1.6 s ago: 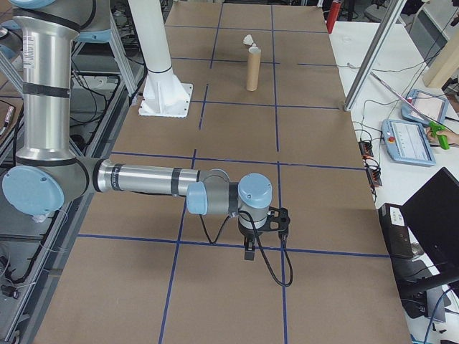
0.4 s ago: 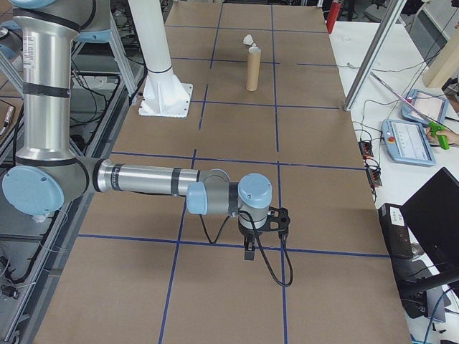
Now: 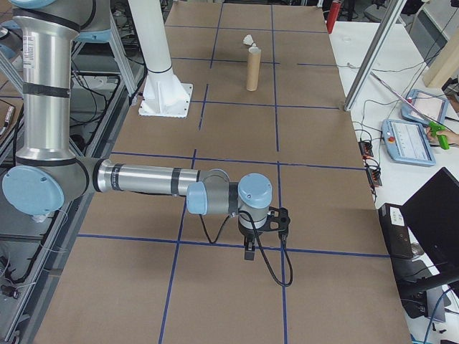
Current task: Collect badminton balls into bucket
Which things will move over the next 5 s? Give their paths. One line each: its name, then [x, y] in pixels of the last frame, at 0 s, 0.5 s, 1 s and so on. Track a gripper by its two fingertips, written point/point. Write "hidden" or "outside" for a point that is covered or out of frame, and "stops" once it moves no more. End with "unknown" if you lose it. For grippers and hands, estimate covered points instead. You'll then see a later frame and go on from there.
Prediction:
right gripper: outside outside outside [255, 16]/[260, 16] [254, 19]/[259, 19] [252, 23]/[257, 23] [249, 32]/[254, 31] [247, 38]/[252, 37] [246, 39]/[249, 38] stops

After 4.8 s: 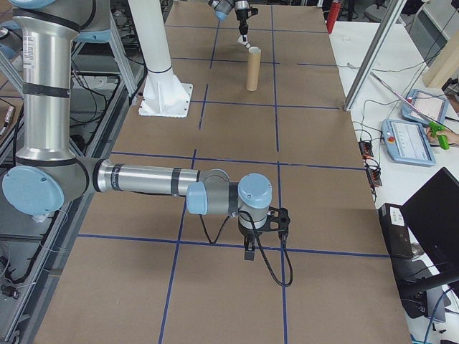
white badminton shuttlecock: [243, 41] [245, 35] [246, 29] [248, 24] [251, 21] [253, 21] [256, 27] [259, 34] [261, 36] [260, 38] [257, 40]
right gripper: [245, 41]/[246, 39] [246, 35]/[247, 33] [247, 30]/[249, 28] [249, 25]/[251, 23] [252, 22]/[253, 20] [254, 23]/[255, 20] [255, 30]/[257, 27] [256, 37]/[258, 34] [256, 39]/[259, 36] [254, 41]/[258, 38] [252, 41]/[256, 39]

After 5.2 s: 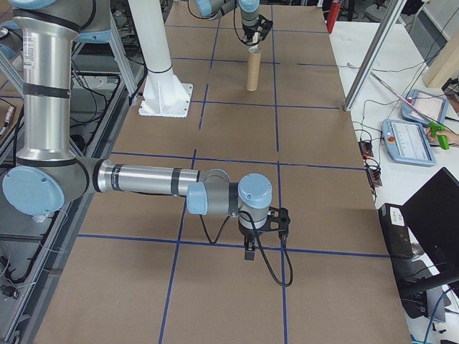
white badminton shuttlecock: [256, 40] [256, 44] [255, 47] stops
right gripper: [250, 42]/[255, 39] [248, 43]/[252, 41] [245, 44]/[249, 43] [243, 44]/[248, 44] [253, 35]/[257, 34] [263, 25]/[266, 25] [272, 16]/[274, 16] [278, 9]/[280, 8] outside outside outside

